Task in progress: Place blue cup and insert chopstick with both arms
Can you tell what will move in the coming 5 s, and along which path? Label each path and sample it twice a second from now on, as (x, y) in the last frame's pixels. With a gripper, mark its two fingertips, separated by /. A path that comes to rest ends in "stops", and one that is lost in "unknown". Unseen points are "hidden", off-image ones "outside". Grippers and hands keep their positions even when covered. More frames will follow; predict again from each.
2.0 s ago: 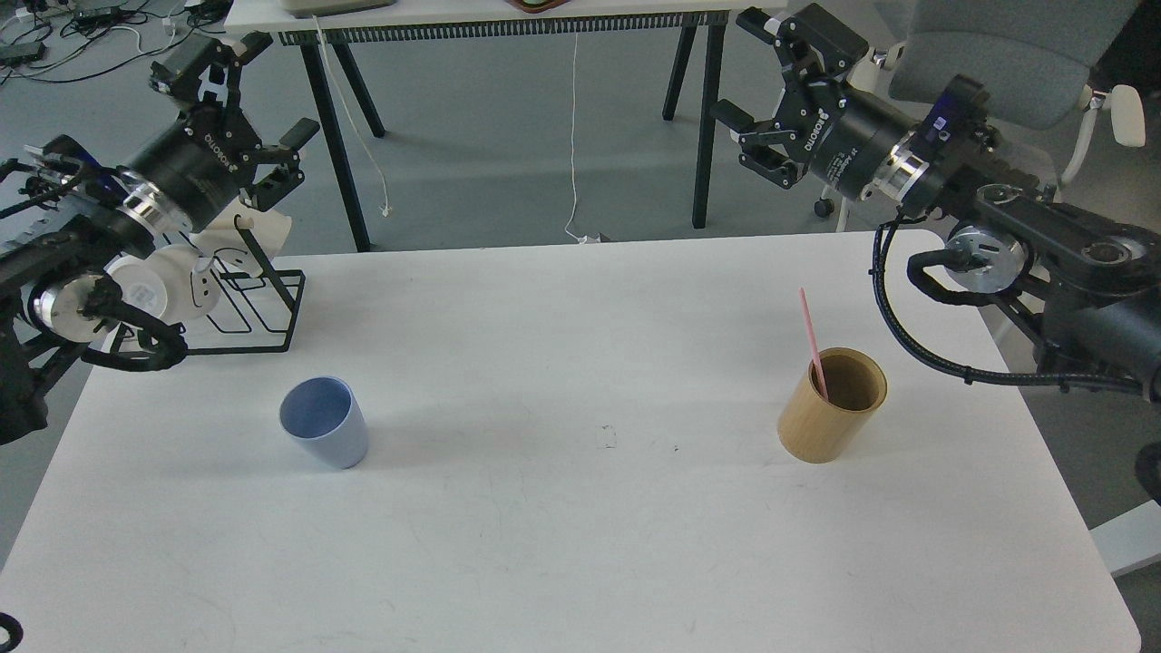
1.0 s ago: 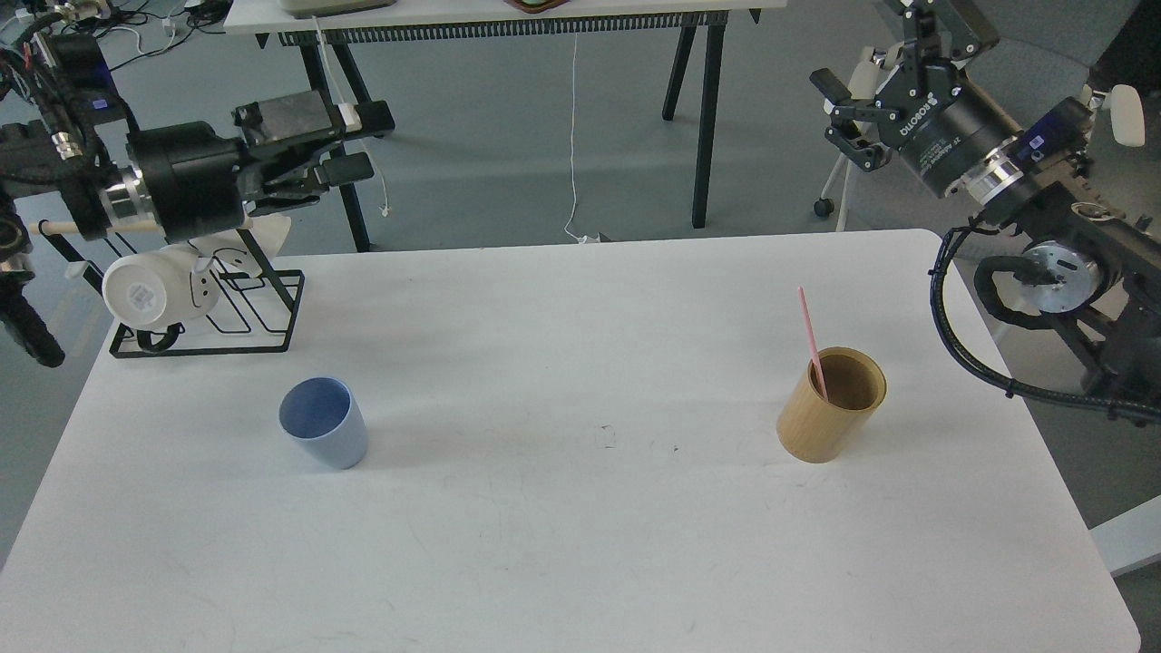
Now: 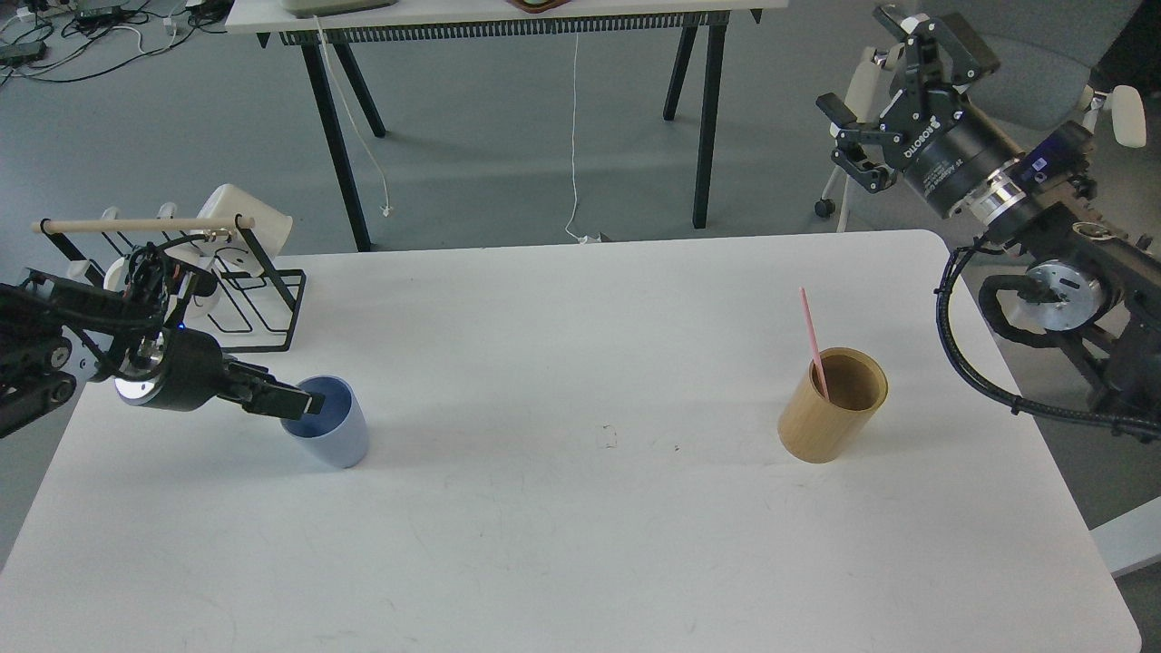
blue cup: (325, 423) (325, 423) (319, 421) (416, 343) (572, 364) (573, 382) (576, 395) (587, 402) (575, 398) (578, 404) (582, 409)
robot's left gripper: (312, 401)/(258, 377) (306, 414)/(263, 399) (295, 398)/(295, 398) (378, 331)/(378, 331) (557, 337)/(557, 337) (572, 371)/(572, 371) (559, 367)/(559, 367) (585, 373)/(585, 373) (575, 369)/(575, 369) (570, 376)/(570, 375) (578, 386)/(574, 373)
robot's right gripper: (880, 6)/(824, 90) (883, 16)/(827, 99) (894, 23)/(839, 105) (921, 16)/(862, 99) outside/(961, 70) outside/(974, 74) (1045, 0)/(974, 82) outside/(1007, 78) (1078, 2)/(1005, 84) (1033, 94)/(973, 167) (1038, 95)/(977, 168)

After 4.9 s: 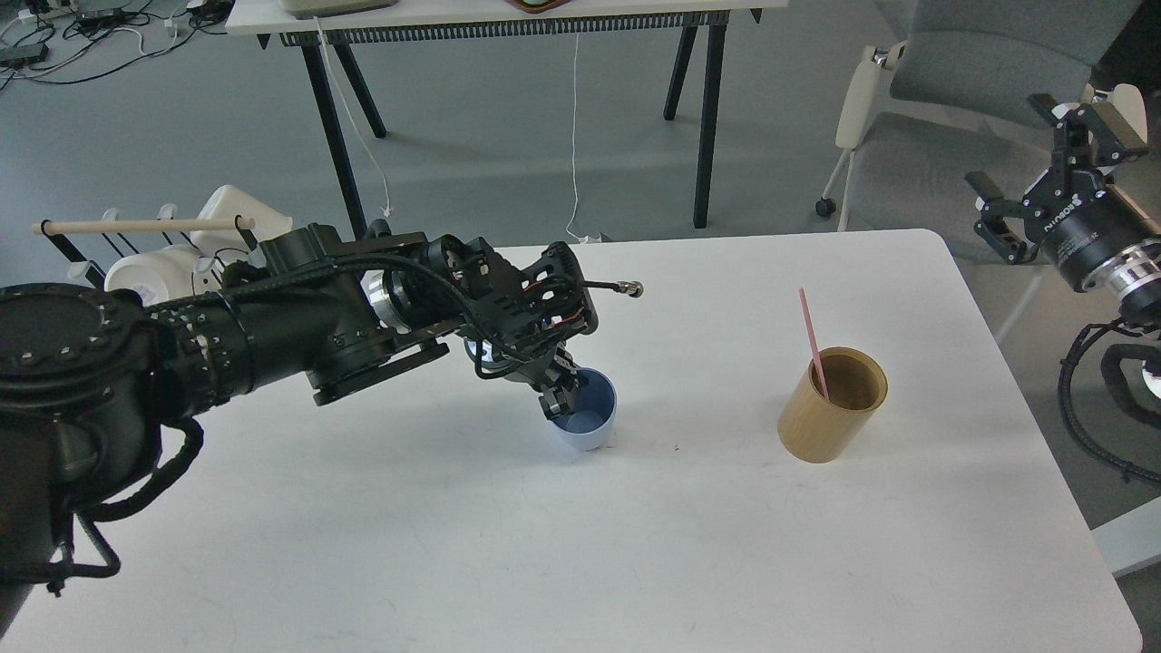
pink chopstick: (818, 363) (818, 363) (818, 363) (818, 363) (818, 363) (818, 362) (818, 360) (827, 350) (864, 264) (719, 212) (596, 274)
robot's left gripper: (577, 385)/(574, 375) (601, 386)/(581, 340) (625, 201)/(579, 206) (355, 35)/(395, 111) (344, 51)/(388, 125) (362, 70)/(404, 142) (365, 78)/(406, 149) (365, 83)/(406, 154) (380, 87)/(420, 157) (349, 132)/(385, 197) (350, 136)/(385, 200)
robot's right gripper: (1038, 95)/(976, 168) (1039, 93)/(977, 166) (933, 100)/(921, 166) (869, 231)/(905, 235) (837, 294)/(877, 282) (793, 313)/(811, 307) (800, 312)/(806, 309) (814, 302)/(816, 301) (860, 209)/(860, 209) (727, 117)/(727, 117) (563, 208)/(563, 208)

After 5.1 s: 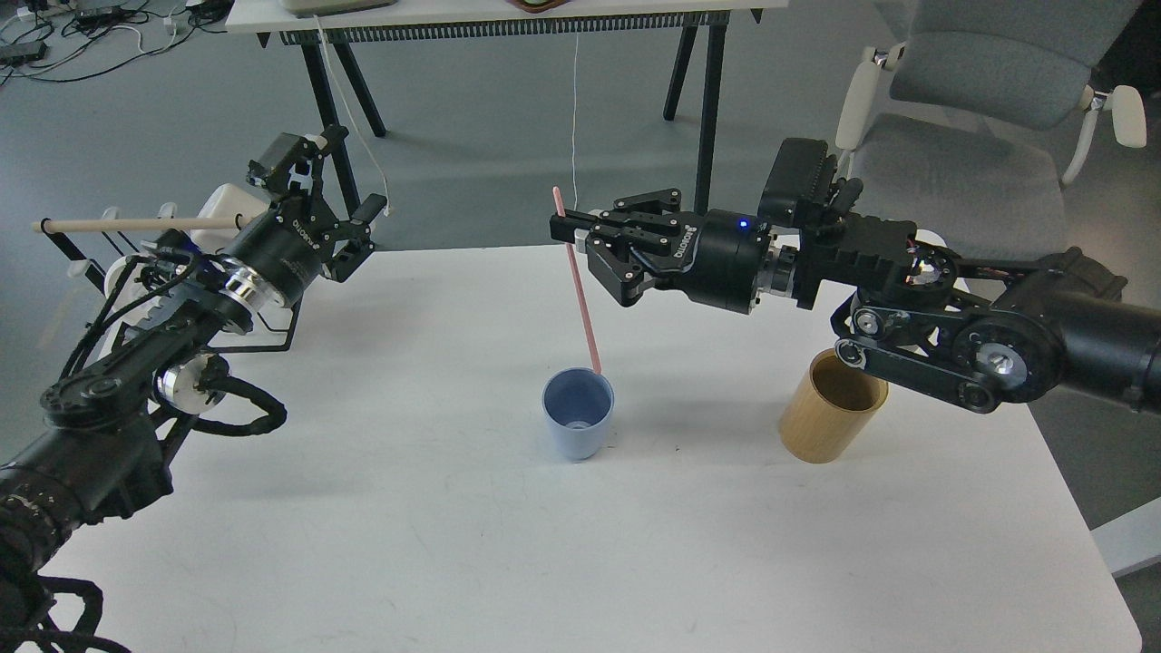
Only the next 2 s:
pink chopstick: (579, 287) (552, 324) (550, 350) (559, 361) (559, 361)
robot's right gripper: (554, 225)/(555, 225) (519, 278)/(531, 261) (527, 293)/(567, 242) (751, 18)/(768, 67) (841, 92)/(797, 170)

